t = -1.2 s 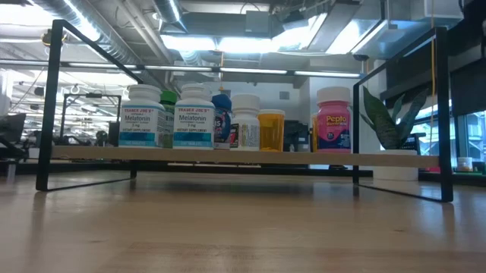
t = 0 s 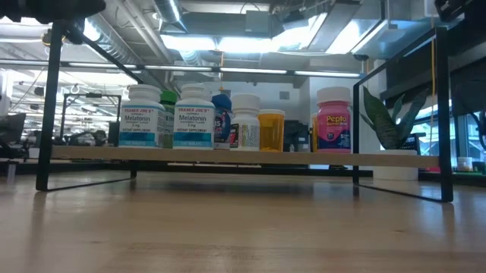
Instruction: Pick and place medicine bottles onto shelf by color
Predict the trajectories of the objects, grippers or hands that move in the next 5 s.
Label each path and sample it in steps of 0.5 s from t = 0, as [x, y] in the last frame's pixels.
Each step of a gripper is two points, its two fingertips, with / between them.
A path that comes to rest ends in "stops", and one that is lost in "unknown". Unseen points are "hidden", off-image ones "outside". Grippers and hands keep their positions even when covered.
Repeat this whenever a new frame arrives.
robot's left gripper: [104, 3]/[104, 3] [113, 36]/[113, 36] [113, 57]/[113, 57] [116, 61]/[116, 61] stops
robot's right gripper: outside outside outside/[460, 12] [484, 12]/[430, 46] stops

